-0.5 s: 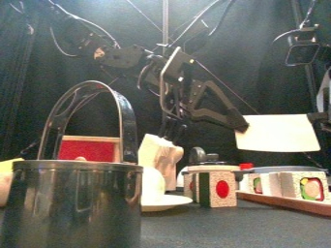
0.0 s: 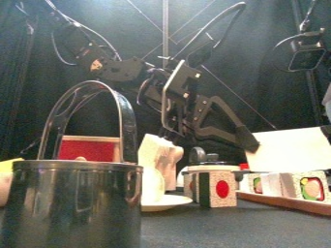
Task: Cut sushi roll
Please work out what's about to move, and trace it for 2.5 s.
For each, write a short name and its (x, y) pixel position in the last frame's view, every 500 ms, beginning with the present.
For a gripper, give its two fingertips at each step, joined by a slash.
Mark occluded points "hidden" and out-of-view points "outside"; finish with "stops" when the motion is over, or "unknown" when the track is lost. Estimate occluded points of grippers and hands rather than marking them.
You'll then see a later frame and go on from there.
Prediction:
white toy cleaver: (290, 150) (290, 149) (293, 157) (296, 164) (299, 172) (300, 174)
robot's left gripper: (255, 143)/(258, 141) (255, 143)/(258, 141) (261, 151)/(264, 149) (267, 159)/(271, 158) (271, 167)/(275, 166) (279, 165)/(283, 164)
robot's right gripper: outside outside/(329, 136) outside outside outside outside

